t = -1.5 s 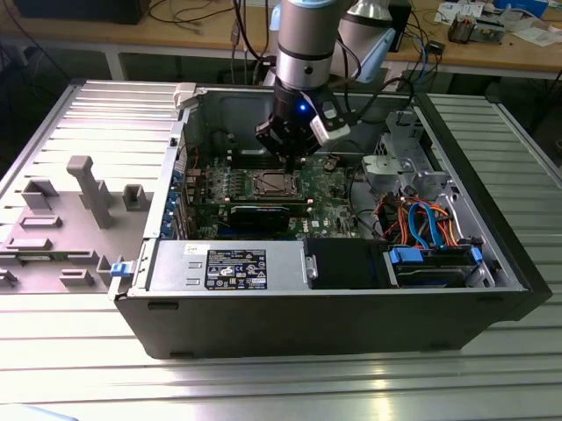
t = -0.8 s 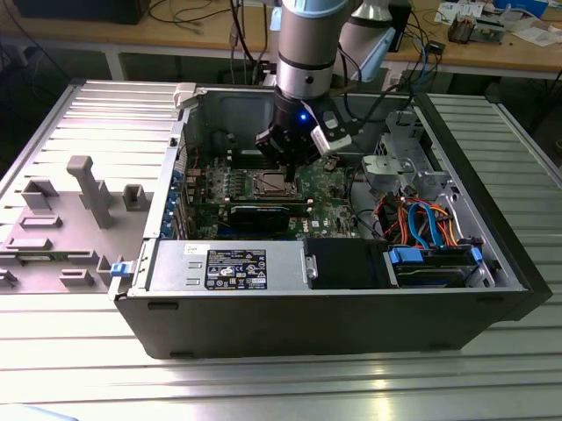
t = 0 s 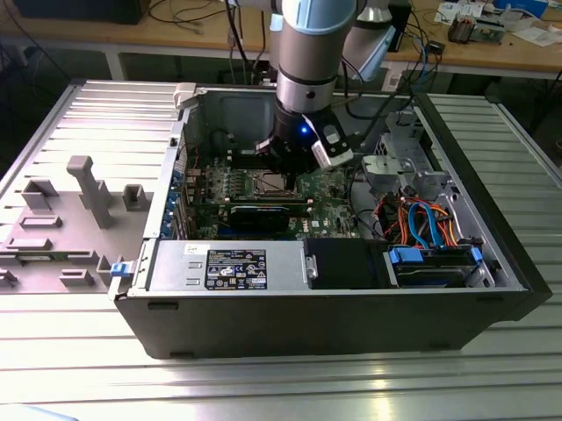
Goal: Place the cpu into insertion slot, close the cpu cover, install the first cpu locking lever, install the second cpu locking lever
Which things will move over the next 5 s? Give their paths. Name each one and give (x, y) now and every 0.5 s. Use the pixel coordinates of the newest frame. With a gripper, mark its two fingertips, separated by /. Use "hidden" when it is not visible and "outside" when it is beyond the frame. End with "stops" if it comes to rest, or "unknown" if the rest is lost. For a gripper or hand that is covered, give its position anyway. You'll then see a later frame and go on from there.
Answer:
gripper: (290, 186)/(289, 186) (289, 187)/(289, 187) (289, 187)/(289, 187) (289, 187)/(289, 187) (285, 188)/(285, 188) (279, 190)/(278, 190) (273, 193)/(273, 193) (267, 195)/(266, 195) (259, 197)/(259, 197) (252, 198)/(252, 198) (250, 197)/(250, 197)

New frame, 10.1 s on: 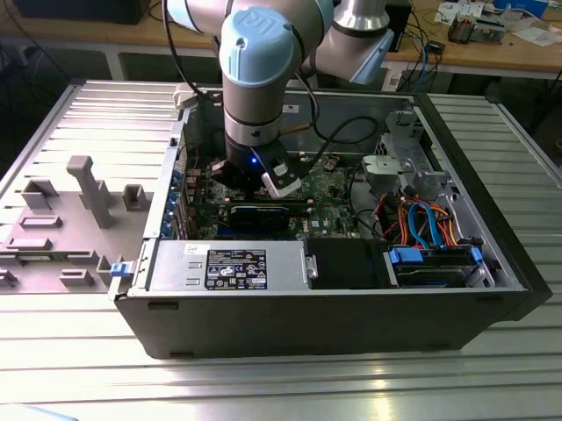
gripper: (250, 198)/(250, 198) (250, 196)/(250, 196) (253, 194)/(252, 194) (257, 192)/(257, 192) (261, 189)/(261, 189) (267, 187)/(267, 187) (274, 186)/(273, 186) (276, 185)/(275, 185) (276, 186)/(276, 186) (277, 177)/(277, 177) (277, 174)/(277, 174)

